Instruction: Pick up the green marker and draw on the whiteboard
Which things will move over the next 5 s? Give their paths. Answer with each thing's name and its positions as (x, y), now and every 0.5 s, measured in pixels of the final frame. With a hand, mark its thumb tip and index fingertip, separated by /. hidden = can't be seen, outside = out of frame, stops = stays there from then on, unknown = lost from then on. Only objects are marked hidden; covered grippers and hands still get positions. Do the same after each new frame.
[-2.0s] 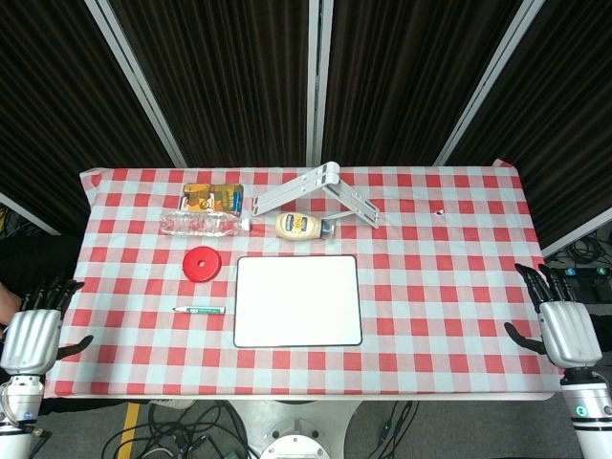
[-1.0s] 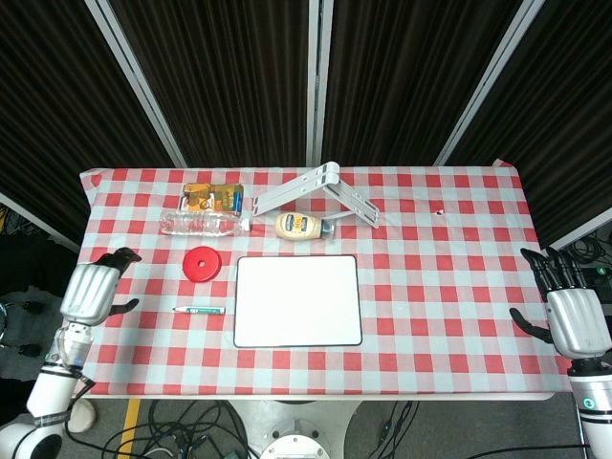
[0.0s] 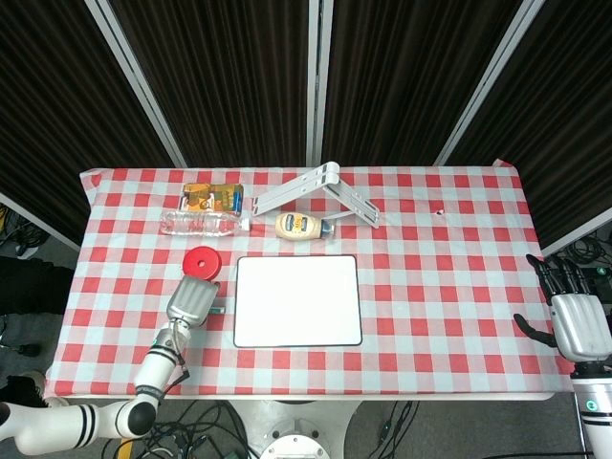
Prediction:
green marker: (200, 310) (200, 310) (200, 310) (200, 310) (212, 308) (258, 302) (273, 300) (292, 299) (292, 294) (285, 296) (286, 319)
left robot hand: (208, 311)/(218, 286) (212, 312)/(222, 294) (212, 312)/(223, 298) (212, 312)/(222, 302) (223, 310)/(231, 300) (267, 305)/(269, 292) (282, 304)/(284, 292) (300, 304)/(303, 292) (301, 298)/(303, 287) (294, 299)/(295, 288) (295, 323)/(296, 311)
right robot hand: (515, 316)/(527, 255) (516, 317)/(530, 257) (517, 317)/(531, 257) (515, 317)/(527, 258) (513, 317)/(524, 258) (510, 317)/(520, 257) (517, 318)/(529, 258) (529, 318)/(543, 259) (529, 315)/(542, 256) (527, 316)/(539, 255) (523, 314)/(535, 254)

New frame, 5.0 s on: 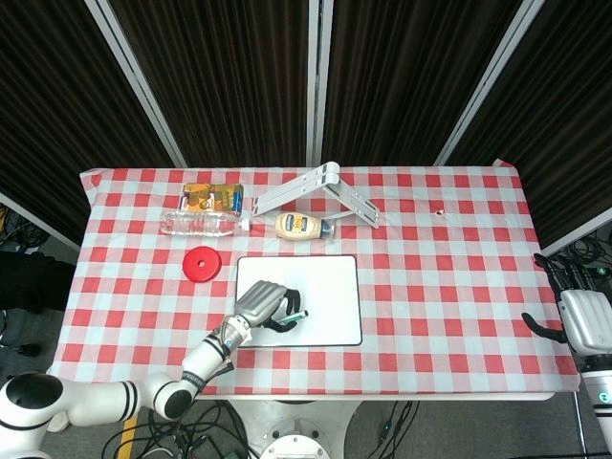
green marker: (286, 319) (265, 292) (277, 296) (285, 298) (285, 299) (272, 307) (286, 299) (302, 307) (292, 289) (220, 291) (196, 297)
left robot hand: (295, 323)/(296, 311) (274, 295)/(274, 281) (286, 300)/(286, 288) (295, 302)/(295, 291) (295, 303)/(295, 292) (281, 310)/(281, 298) (295, 302)/(295, 291) (311, 310)/(311, 298) (302, 293)/(302, 280) (230, 296)/(235, 281) (206, 308)/(214, 290)
right robot hand: (523, 314)/(535, 254) (523, 315)/(535, 255) (521, 316)/(533, 257) (522, 317)/(534, 257) (521, 317)/(533, 257) (512, 315)/(521, 255) (518, 316)/(529, 256) stops

